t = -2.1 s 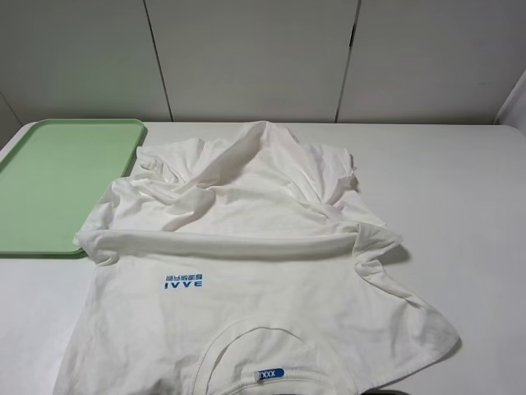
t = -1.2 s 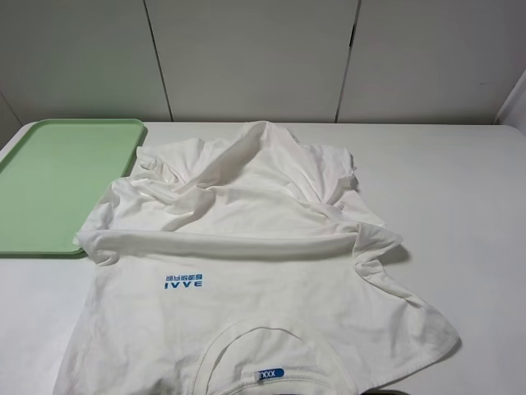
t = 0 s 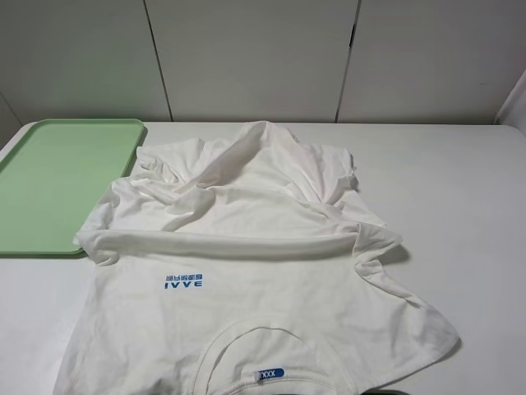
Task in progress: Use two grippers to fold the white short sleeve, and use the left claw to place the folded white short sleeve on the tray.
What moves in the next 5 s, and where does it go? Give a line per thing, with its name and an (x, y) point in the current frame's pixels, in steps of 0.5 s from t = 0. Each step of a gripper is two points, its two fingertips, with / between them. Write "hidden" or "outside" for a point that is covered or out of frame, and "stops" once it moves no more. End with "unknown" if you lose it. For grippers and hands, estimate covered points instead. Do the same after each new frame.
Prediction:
left gripper: outside outside (0, 210)/(42, 211) (14, 220)/(53, 226) (29, 231)/(65, 240) (47, 239)/(78, 248) (67, 245)/(94, 252) (87, 252)/(109, 256) (100, 258)/(119, 259) (104, 261)/(118, 260) (104, 261)/(111, 259)
right gripper: outside outside (487, 188)/(404, 179) (438, 213)/(377, 208) (389, 239)/(350, 236) (367, 254)/(339, 252) (363, 262)/(339, 262) (358, 270)/(338, 271) (355, 274)/(336, 275) (353, 274)/(339, 274) (352, 274)/(344, 272)

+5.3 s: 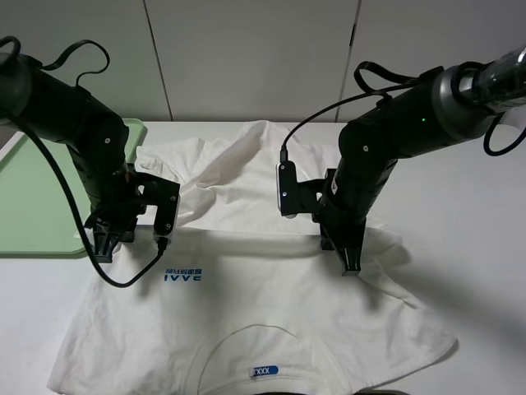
white short-sleeve shirt: (247, 272) (245, 246) (243, 219) (249, 161) (260, 83) (259, 88) (266, 94) (275, 101) (269, 127) (263, 146) (253, 155)
left gripper: (104, 261)/(108, 258) (80, 230)/(85, 228) (54, 197)/(60, 195) outside outside outside outside outside outside outside outside
right gripper: (351, 274)/(348, 271) (360, 246)/(357, 242) (371, 216)/(367, 212) (398, 144)/(393, 139) (438, 41)/(431, 36) outside outside outside outside outside (458, 40)/(451, 32)

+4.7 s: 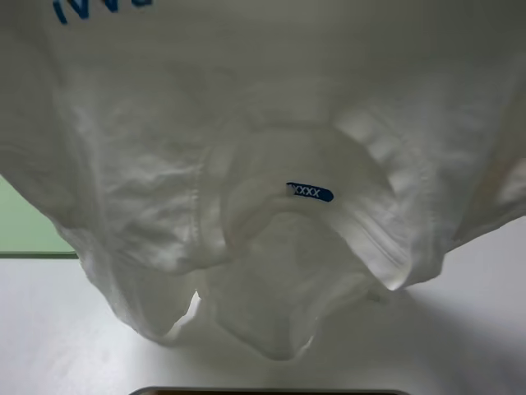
white short-sleeve shirt: (263, 148) (259, 156) (269, 161) (276, 170) (279, 181) (281, 192) (282, 203) (284, 211) (287, 212) stops
left gripper: outside (117, 89)/(122, 85) (128, 105)/(133, 101) (149, 135)/(154, 130) (155, 164)/(159, 159) (148, 176)/(152, 171) (141, 188)/(145, 182) (135, 196)/(141, 190) (131, 194)/(144, 190) (128, 190)/(147, 187) (131, 179)/(152, 177)
right gripper: outside (431, 58)/(425, 52) (395, 90)/(391, 84) (389, 105)/(386, 99) (389, 122)/(385, 117) (394, 145)/(390, 139) (398, 167)/(394, 162) (401, 186)/(401, 178) (402, 197)/(417, 180) (401, 204)/(429, 181) (400, 203)/(428, 180)

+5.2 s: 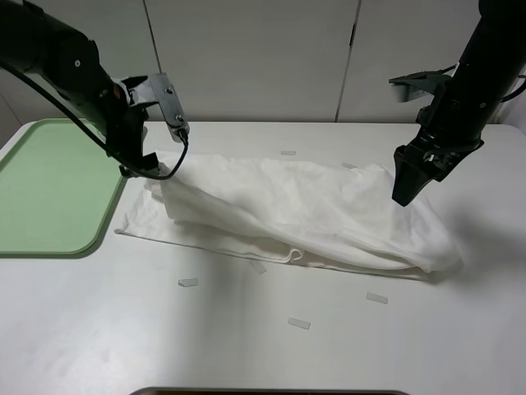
left gripper: (131, 176)/(153, 174) (85, 160)/(105, 155) (38, 144)/(57, 137) (0, 132)/(18, 122) outside outside outside outside outside outside outside
right gripper: (399, 203)/(428, 180) (394, 201)/(429, 181) (388, 198)/(431, 182) (383, 195)/(431, 182) (380, 193)/(428, 180) (379, 192)/(427, 179) (379, 191)/(426, 179) (379, 191)/(426, 179) (378, 190)/(425, 178) (377, 187)/(424, 175) (389, 181)/(444, 171)

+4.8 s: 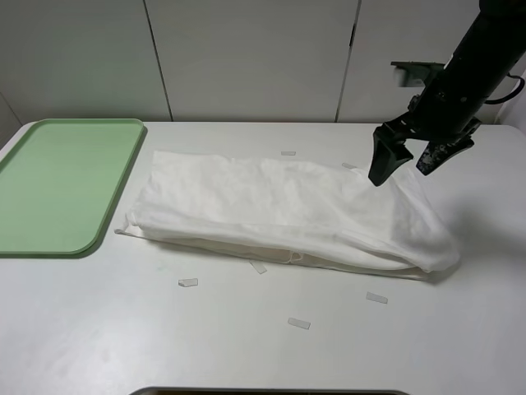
white short-sleeve shirt: (289, 212) (289, 212) (289, 212) (289, 212) (289, 212) (290, 212) (293, 212) (324, 212) (378, 210) (415, 206) (401, 209)
right gripper: (375, 184)/(422, 173) (403, 179)/(466, 170) (414, 191)/(475, 186) (415, 204)/(473, 201) (408, 219)/(462, 216) (407, 230)/(446, 225) (415, 230)/(426, 226) (455, 205)/(460, 202) (524, 174)/(524, 172) (524, 149)/(524, 147) (494, 164)/(496, 162)

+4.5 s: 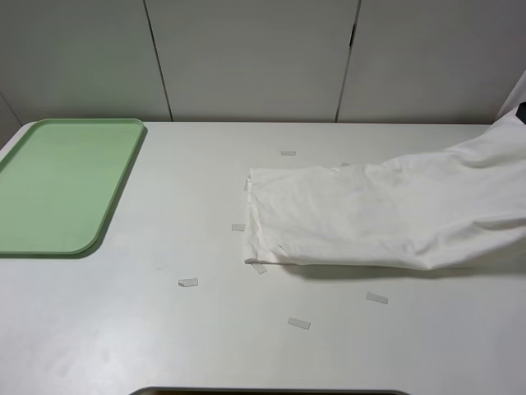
white short-sleeve shirt: (415, 206) (401, 209) (387, 212) (375, 217) stops
right gripper: (524, 148)/(524, 146) (495, 164)/(497, 162) (464, 179)/(468, 177) (416, 194)/(476, 183) (420, 196)/(485, 181) (450, 174)/(515, 157) (477, 142)/(524, 128) outside outside outside outside

